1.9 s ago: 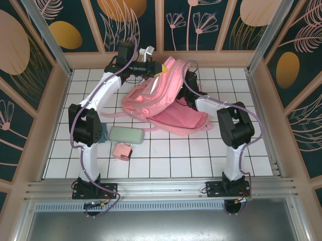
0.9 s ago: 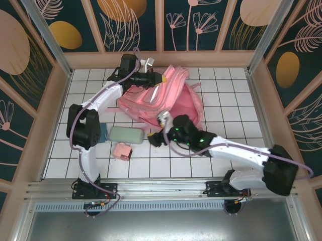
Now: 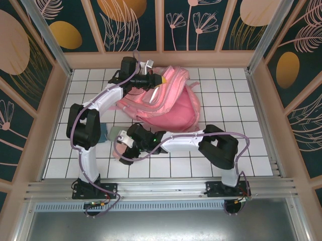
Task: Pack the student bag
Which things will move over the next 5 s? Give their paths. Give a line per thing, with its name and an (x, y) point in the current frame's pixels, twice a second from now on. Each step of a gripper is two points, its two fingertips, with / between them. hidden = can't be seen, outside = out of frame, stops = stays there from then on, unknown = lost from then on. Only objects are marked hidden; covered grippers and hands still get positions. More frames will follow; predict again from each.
pink pencil sharpener: (122, 152) (122, 152) (121, 154) (121, 157) (129, 148) (163, 123) hidden hidden hidden hidden (170, 96)
mint green pencil case: (126, 135) (122, 135) stops
robot's left gripper: (164, 81)/(164, 81) (164, 81)/(164, 81) (164, 81)/(164, 81) (164, 82)/(164, 81) (164, 82)/(164, 82) (162, 76)/(162, 76) stops
robot's right gripper: (122, 158)/(129, 142) (119, 158)/(124, 143) (117, 157)/(122, 145) (122, 162)/(124, 150) (128, 157)/(131, 145) (164, 128)/(173, 120) (181, 112)/(192, 110) (169, 91)/(180, 91) (167, 93)/(182, 93) (176, 98)/(191, 98) (150, 128)/(160, 116)

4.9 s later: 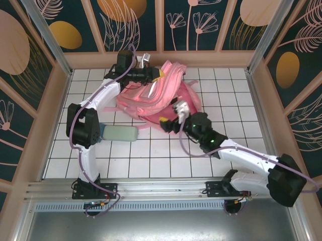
mint green pencil case: (120, 133) (120, 133) (120, 133) (121, 133) (125, 133) (153, 127) (181, 118) (174, 115) (167, 112) (161, 109) (163, 110)
robot's right gripper: (161, 117)/(173, 108) (132, 138)/(136, 121) (124, 138)/(126, 122) (125, 142)/(127, 128) (130, 141)/(134, 130) (156, 139)/(164, 129) (178, 132)/(189, 126) (187, 116)/(199, 114) (169, 116)/(178, 108) (163, 120)/(171, 108) (172, 114)/(186, 102)

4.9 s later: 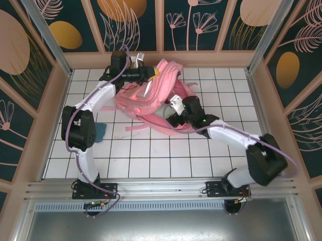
teal wallet: (97, 133) (97, 133) (97, 133) (97, 133) (99, 134) (101, 134) (103, 135) (106, 137) stops
robot's left gripper: (157, 73)/(157, 73) (166, 81)/(167, 80) (140, 94)/(151, 89) (90, 116)/(102, 105) (89, 130)/(103, 120) (94, 130)/(105, 119) (96, 129)/(106, 116) (99, 134)/(108, 120) stops
robot's right gripper: (169, 116)/(182, 103) (199, 92)/(221, 91) (184, 98)/(201, 97) (168, 116)/(183, 114) (137, 139)/(149, 133) (115, 133)/(126, 131) (110, 130)/(120, 131) (112, 133)/(123, 135) (110, 136)/(118, 139) (108, 135)/(115, 139) (108, 136)/(115, 138)

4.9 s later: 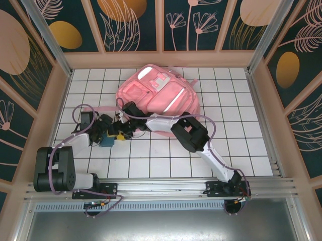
teal wallet: (107, 137) (108, 136) (109, 136) (109, 136) (115, 136) (140, 126) (204, 99) (222, 112) (219, 114) (217, 114) (199, 113)
robot's left gripper: (101, 134)/(110, 121) (101, 134)/(110, 121) (101, 134)/(110, 121) (102, 134)/(110, 121) (102, 133)/(110, 120) (107, 108)/(119, 98) (152, 97)/(169, 100) (168, 101)/(182, 108) (172, 106)/(178, 110) (173, 105)/(174, 105) (157, 85)/(157, 85)
robot's right gripper: (108, 136)/(115, 139) (109, 135)/(114, 137) (112, 132)/(118, 133) (110, 134)/(117, 135) (109, 135)/(112, 136) (130, 134)/(132, 134) (211, 98)/(212, 99) (221, 114)/(222, 115) (219, 115)/(220, 116) (217, 116)/(219, 117) (198, 115)/(199, 116)

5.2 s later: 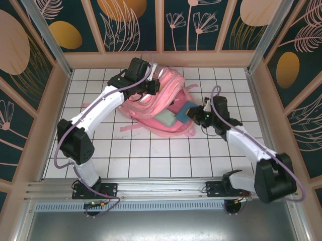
pink backpack: (157, 101) (157, 101) (156, 101) (151, 106) (145, 110) (142, 113) (142, 113) (148, 110) (155, 108) (146, 120) (138, 116)
robot's left gripper: (157, 86)/(157, 86) (155, 85)/(155, 85) (154, 86)/(154, 86) (153, 97)/(153, 97) (147, 120)/(148, 120) (145, 129)/(146, 129) (146, 128)/(147, 128) (166, 116)/(166, 116) (171, 112)/(171, 112) (139, 132)/(153, 133) (109, 131)/(121, 121)
robot's right gripper: (187, 113)/(188, 114) (164, 98)/(165, 100) (166, 93)/(172, 100) (195, 96)/(202, 103) (190, 100)/(194, 105) (178, 95)/(181, 99) (174, 97)/(178, 100) (186, 88)/(191, 92) (198, 92)/(204, 96) (187, 97)/(196, 103) (164, 91)/(173, 95)

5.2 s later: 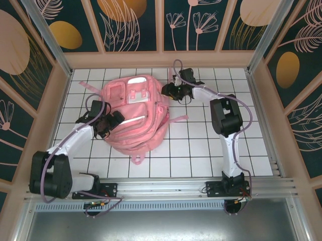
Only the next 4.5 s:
pink backpack: (135, 114) (148, 102) (148, 97) (148, 97) (149, 97) (149, 97) (149, 97) (148, 96) stops
robot's left gripper: (108, 130)/(120, 120) (120, 100)/(133, 93) (124, 89)/(140, 84) (138, 125)/(148, 123) (149, 130)/(155, 129) (148, 128)/(156, 127) (147, 131)/(155, 130) (149, 128)/(156, 127) (150, 127)/(156, 125) (152, 123)/(158, 121)
robot's right gripper: (162, 93)/(166, 96) (181, 102)/(182, 103) (171, 119)/(175, 125) (168, 113)/(176, 118) (172, 110)/(180, 115) (174, 114)/(181, 121) (173, 116)/(175, 119) (172, 114)/(172, 114) (171, 111)/(171, 111) (169, 108)/(169, 108)

